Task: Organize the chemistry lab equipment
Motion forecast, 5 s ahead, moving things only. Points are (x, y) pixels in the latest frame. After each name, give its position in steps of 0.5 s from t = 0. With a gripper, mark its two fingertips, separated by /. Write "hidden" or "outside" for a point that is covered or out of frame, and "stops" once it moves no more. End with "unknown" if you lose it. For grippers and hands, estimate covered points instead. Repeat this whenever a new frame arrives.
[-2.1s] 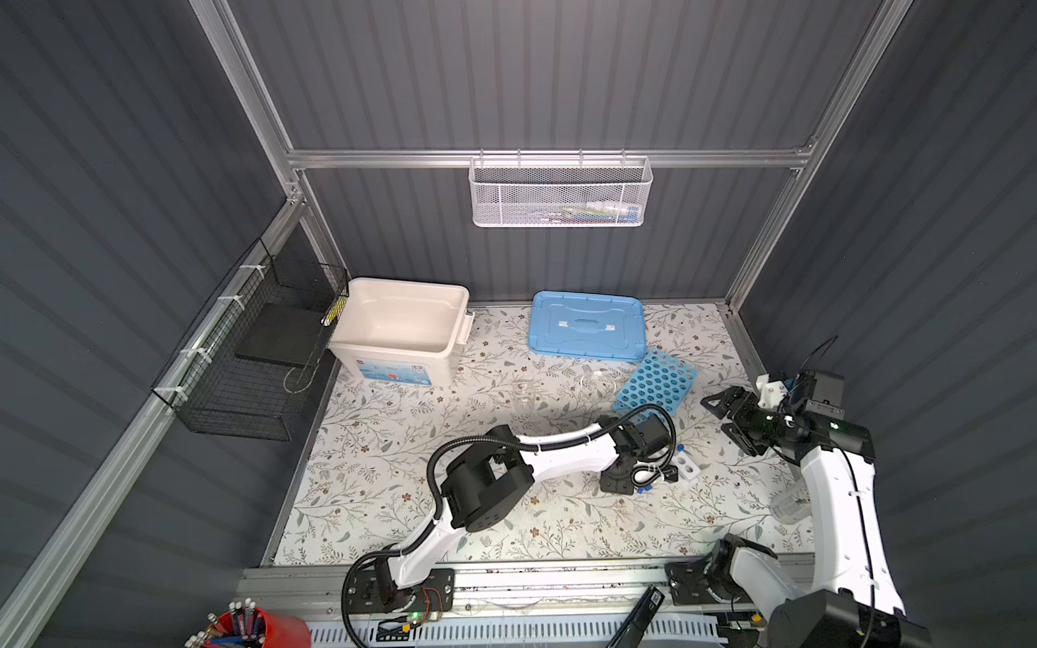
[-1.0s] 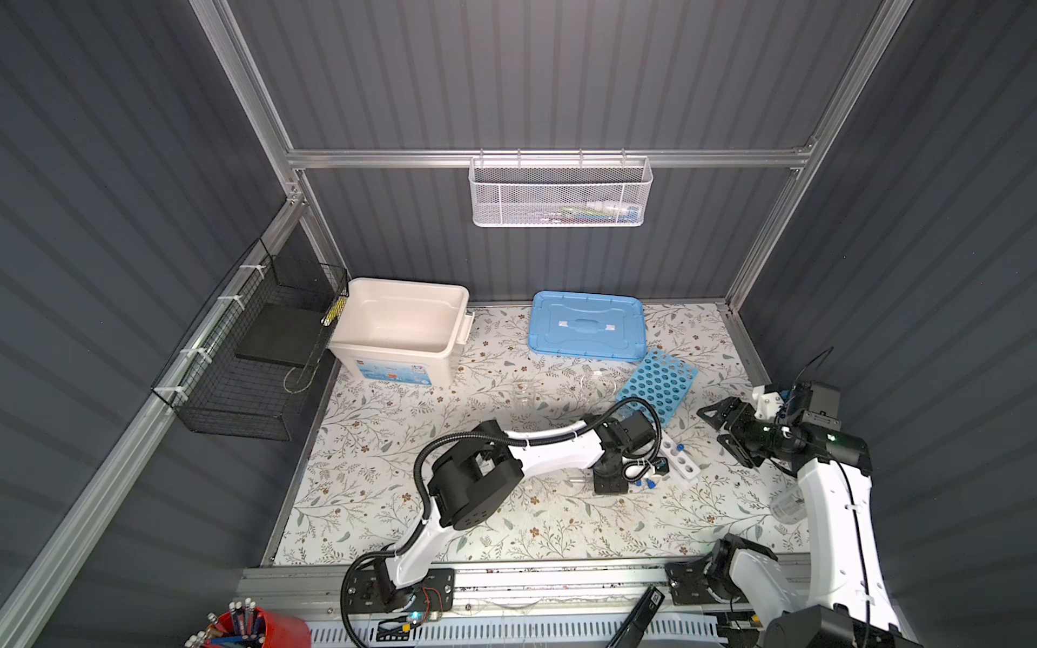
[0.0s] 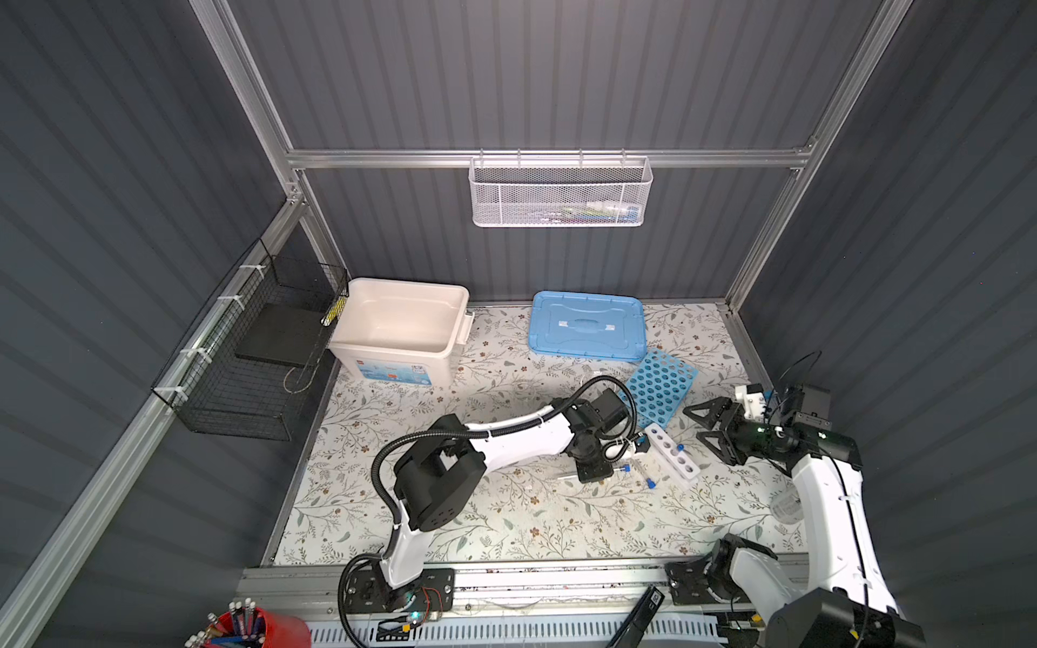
blue-capped test tube: (599, 475) (604, 446) (608, 422) (610, 413) (611, 411) (611, 412) (611, 413) (615, 411) (628, 402) (648, 380) (664, 364)
robot's left gripper: (603, 470)/(604, 476) (608, 440)/(610, 445) (613, 421)/(615, 426) (618, 411)/(620, 416) (617, 413)/(619, 418) (618, 411)/(621, 416) (615, 416)/(618, 421) (615, 410)/(622, 422) (610, 395)/(625, 420) (589, 381)/(616, 415) (581, 383)/(609, 416)
robot's right gripper: (686, 411)/(698, 435) (678, 416)/(688, 438) (650, 425)/(659, 439) (640, 407)/(647, 417) (627, 394)/(636, 402) (622, 394)/(630, 402) (621, 397)/(625, 401) (621, 398)/(624, 401) (636, 382)/(641, 385) (668, 356)/(675, 358) (679, 345)/(686, 346)

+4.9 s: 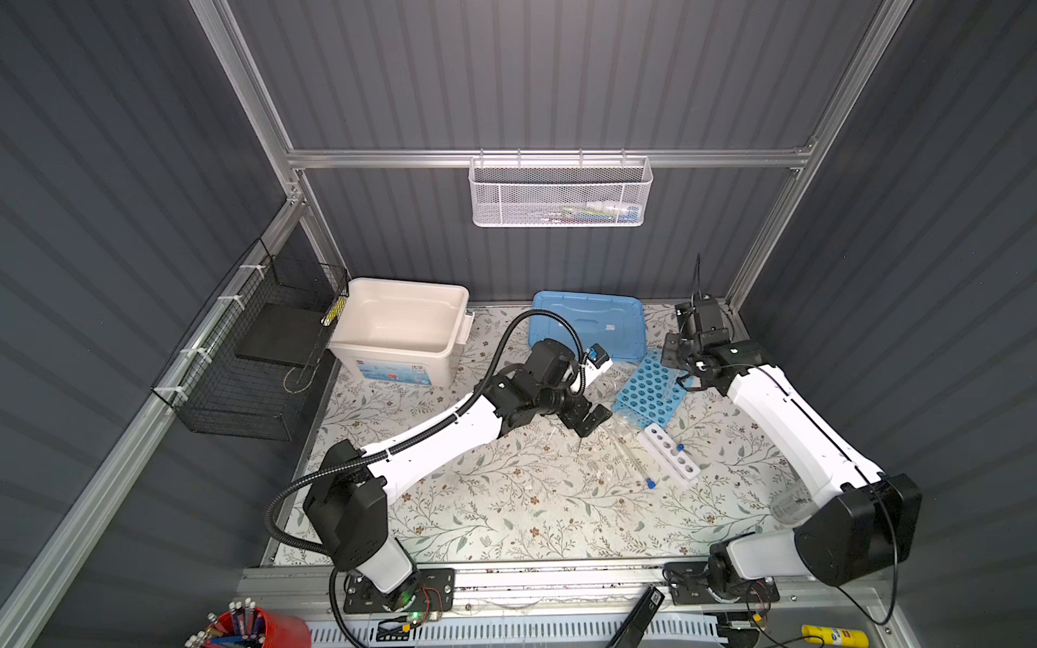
blue-capped test tube: (664, 363) (662, 368) (661, 375) (660, 381) (659, 386) (659, 391) (660, 395) (666, 393) stops
robot's left gripper: (582, 383)/(610, 415) (578, 384)/(607, 416) (575, 388)/(604, 419) (574, 390)/(603, 421) (573, 392)/(602, 423) (573, 392)/(602, 423) (573, 393)/(601, 425) (569, 398)/(597, 430) (590, 426)/(603, 471) (620, 429)/(619, 468) (637, 446)/(632, 478)
robot's right gripper: (678, 348)/(685, 349) (677, 345)/(684, 346) (675, 346)/(682, 347) (671, 348)/(678, 349) (673, 353)/(680, 354) (672, 362)/(679, 363) (665, 363)/(681, 365) (675, 357)/(700, 363) (694, 377)/(718, 387) (684, 412)/(701, 426) (698, 410)/(713, 427)

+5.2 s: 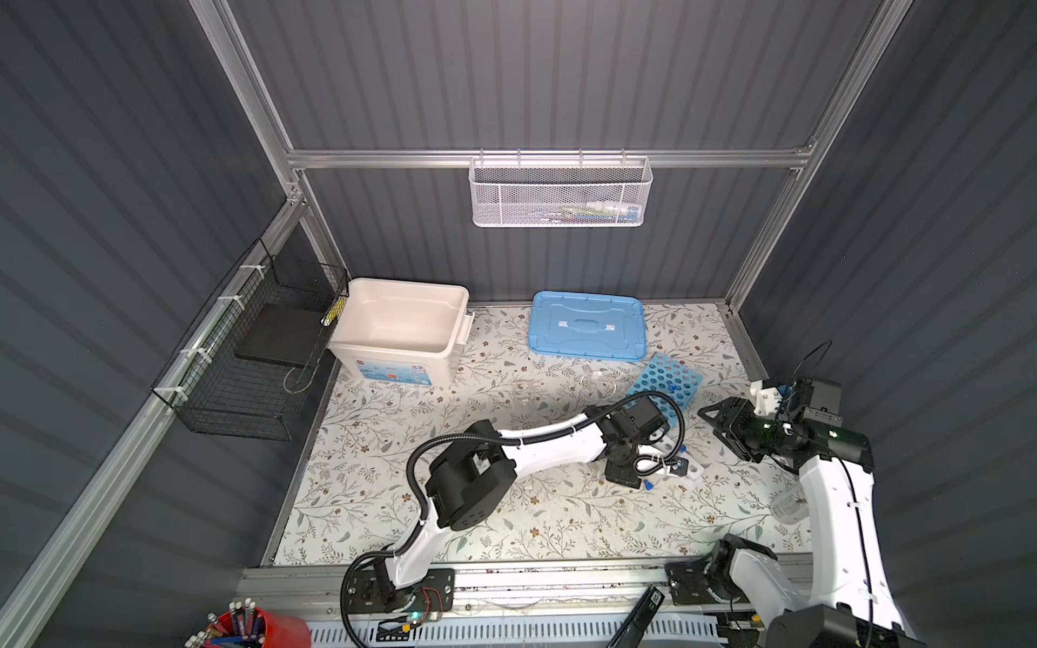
blue-capped test tube: (635, 467) (635, 467) (635, 467) (635, 467) (634, 468) (628, 470) (620, 471) (616, 469) (613, 463) (615, 453) (622, 429)
robot's left gripper: (640, 451)/(634, 480) (639, 459)/(632, 483) (642, 458)/(636, 477) (637, 463)/(633, 477) (633, 463)/(631, 475) (628, 463)/(628, 475) (619, 463)/(619, 474) (618, 465)/(618, 472) (614, 462)/(615, 468) (620, 452)/(621, 457) (627, 429)/(629, 435)
robot's right gripper: (700, 412)/(715, 431) (709, 409)/(719, 430) (719, 405)/(727, 427) (722, 402)/(729, 425) (723, 401)/(730, 424) (722, 403)/(729, 426) (721, 403)/(729, 426) (721, 404)/(728, 428) (721, 405)/(728, 428) (720, 404)/(728, 428) (700, 403)/(709, 424)

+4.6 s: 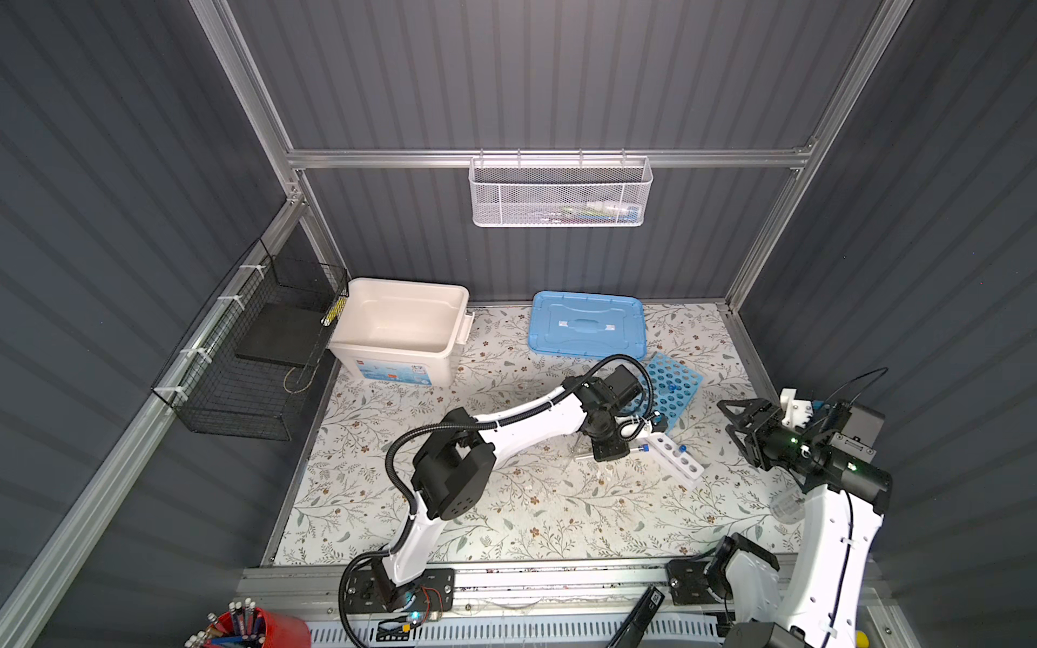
blue-capped test tube: (616, 450) (623, 425) (625, 406) (625, 400) (625, 400) (625, 400) (626, 400) (634, 394) (661, 369) (693, 353) (687, 364)
robot's left gripper: (621, 450)/(622, 456) (628, 423)/(630, 429) (627, 405)/(630, 410) (630, 401)/(632, 407) (629, 400)/(631, 406) (630, 400)/(632, 406) (629, 400)/(632, 408) (620, 385)/(637, 420) (600, 366)/(624, 405) (583, 364)/(613, 399) (576, 362)/(608, 394)
robot's right gripper: (721, 403)/(728, 427) (690, 403)/(699, 423) (661, 398)/(670, 413) (640, 394)/(652, 406) (641, 387)/(652, 397) (635, 388)/(644, 395) (636, 389)/(641, 392) (643, 382)/(648, 385) (681, 343)/(688, 346) (708, 333)/(716, 336) (702, 342)/(709, 344)

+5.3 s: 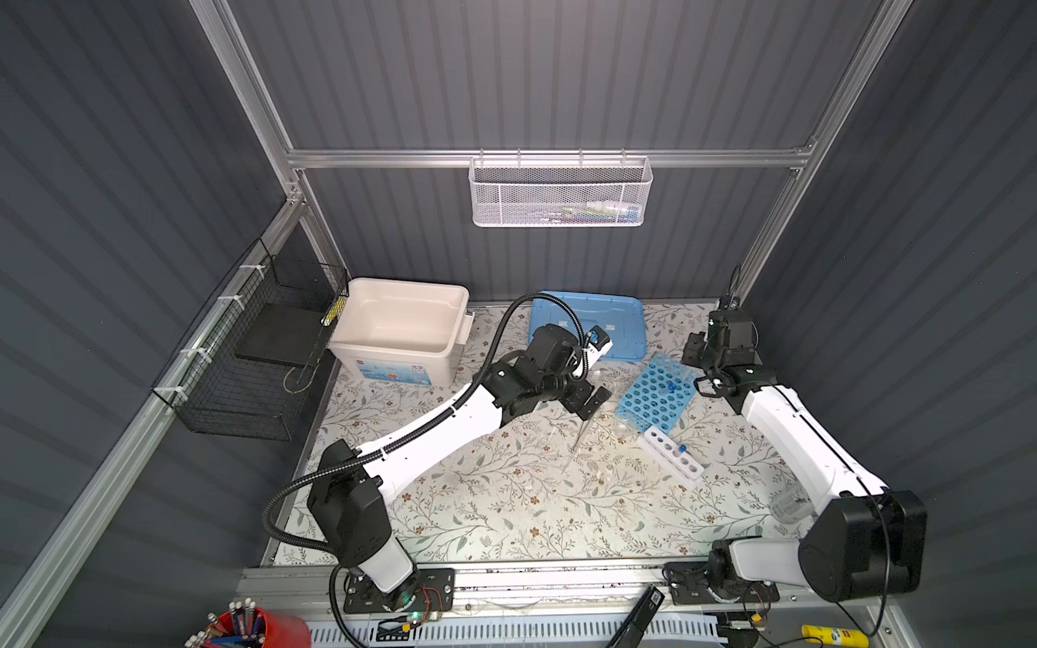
blue-capped test tube: (684, 371) (679, 377) (679, 381) (679, 384) (678, 387) (678, 390) (679, 392) (679, 392) hidden hidden hidden
robot's left gripper: (576, 362)/(607, 393) (575, 364)/(607, 394) (575, 364)/(607, 394) (575, 364)/(607, 394) (574, 364)/(606, 394) (574, 365)/(606, 395) (566, 372)/(598, 401) (549, 376)/(582, 404) (538, 396)/(570, 420) (529, 403)/(562, 426) (504, 380)/(542, 398)
robot's right gripper: (700, 341)/(707, 342) (693, 348)/(700, 349) (691, 352)/(699, 353) (691, 352)/(698, 353) (688, 357)/(695, 358) (685, 364)/(697, 366) (687, 353)/(710, 356) (695, 347)/(721, 353) (663, 401)/(685, 406) (609, 418)/(628, 420) (591, 415)/(608, 417)

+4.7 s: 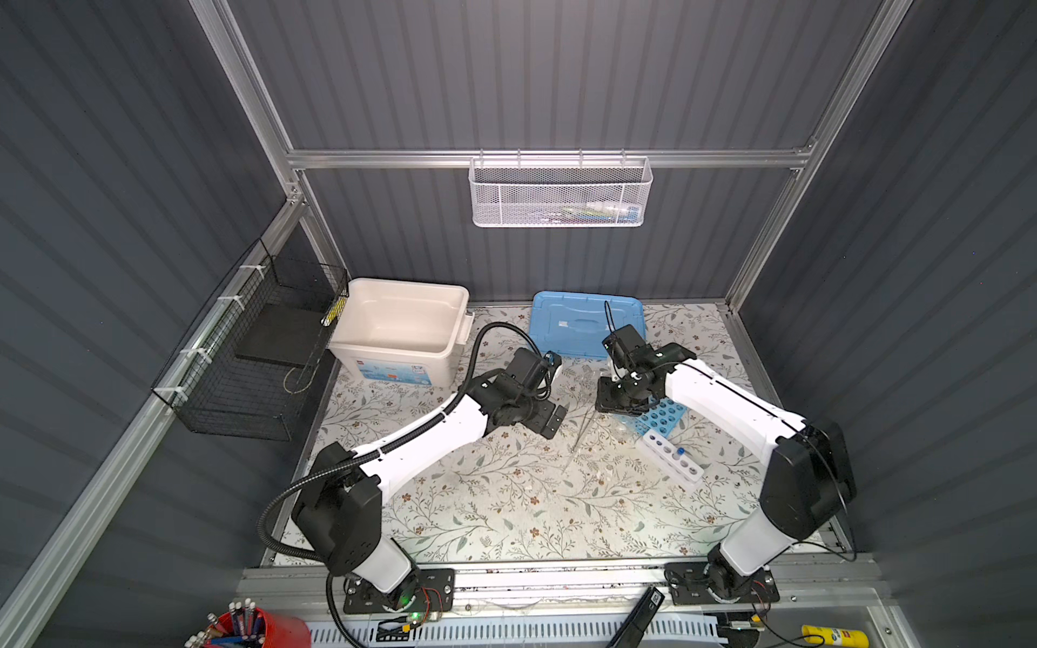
blue-capped test tube: (669, 392) hidden hidden hidden hidden hidden (692, 385) (693, 384) (695, 381) (695, 381) hidden
blue test tube rack: (658, 402) (658, 403) (659, 403) (661, 403) (666, 401) (674, 396) (680, 392) stops
white plastic bin: (400, 330) (400, 330) (400, 330) (400, 330) (399, 330) (399, 332) (399, 342) (403, 355) (408, 373) (416, 394) (420, 409)
robot's left gripper: (525, 396)/(560, 418) (478, 361)/(519, 374) (434, 329)/(473, 330) (438, 337)/(476, 336) (440, 345)/(477, 345) (439, 347)/(474, 347) (438, 372)/(468, 372) (438, 390)/(466, 388) (441, 419)/(466, 417) (450, 448)/(476, 447) (441, 479)/(467, 476)
robot's right gripper: (596, 407)/(615, 409) (590, 414)/(607, 415) (594, 407)/(611, 409) (601, 405)/(617, 408) (616, 404)/(633, 408) (630, 400)/(646, 404) (641, 392)/(657, 396) (639, 385)/(657, 390) (637, 377)/(655, 382) (632, 373)/(651, 378) (598, 386)/(616, 388)

